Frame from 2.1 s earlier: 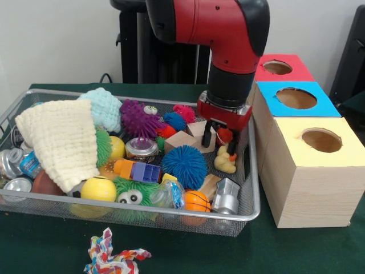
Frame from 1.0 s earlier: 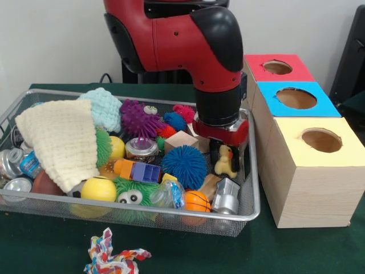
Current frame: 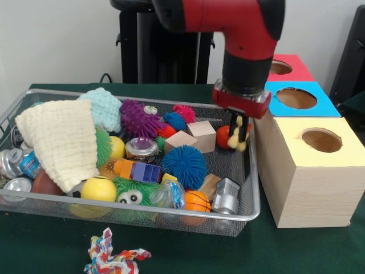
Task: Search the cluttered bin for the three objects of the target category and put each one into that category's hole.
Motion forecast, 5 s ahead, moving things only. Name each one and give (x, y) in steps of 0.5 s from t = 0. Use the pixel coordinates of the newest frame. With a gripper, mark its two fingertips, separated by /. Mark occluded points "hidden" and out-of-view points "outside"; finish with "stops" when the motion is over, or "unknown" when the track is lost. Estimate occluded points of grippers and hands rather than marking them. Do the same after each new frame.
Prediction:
yellow plush duck: (239, 136) (250, 105) (257, 79) (262, 65) (267, 60) (268, 59) (267, 58) (272, 51) (283, 50) (282, 62) (279, 66)
gripper: (231, 150)/(231, 150) (248, 106)/(248, 106) (248, 88)/(248, 88) (254, 70)/(254, 70) (261, 66)/(261, 66) (262, 65)/(262, 65) (262, 65)/(262, 65) (265, 58)/(265, 58) (276, 54)/(276, 54) (277, 66)/(277, 66) (274, 73)/(274, 73)

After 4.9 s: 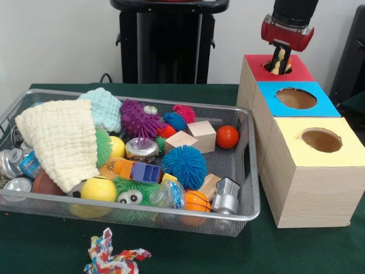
yellow plush duck: (279, 66) (279, 66) (279, 66) (278, 64) (275, 61) (273, 59) (272, 60) (272, 62) stops
gripper: (274, 73)/(274, 73) (281, 78)/(266, 73) (281, 77)/(266, 72) (270, 73)/(270, 73) (268, 70)/(268, 70) (265, 64)/(265, 64) (264, 67)/(264, 67) (264, 69)/(264, 69) (265, 69)/(265, 69) stops

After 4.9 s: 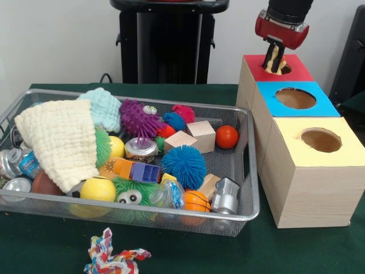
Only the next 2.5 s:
gripper: (267, 70)/(267, 70) (269, 67)/(269, 67) (272, 65)/(269, 64) (280, 68)/(263, 60) (279, 63)/(263, 55) (279, 66)/(261, 58)

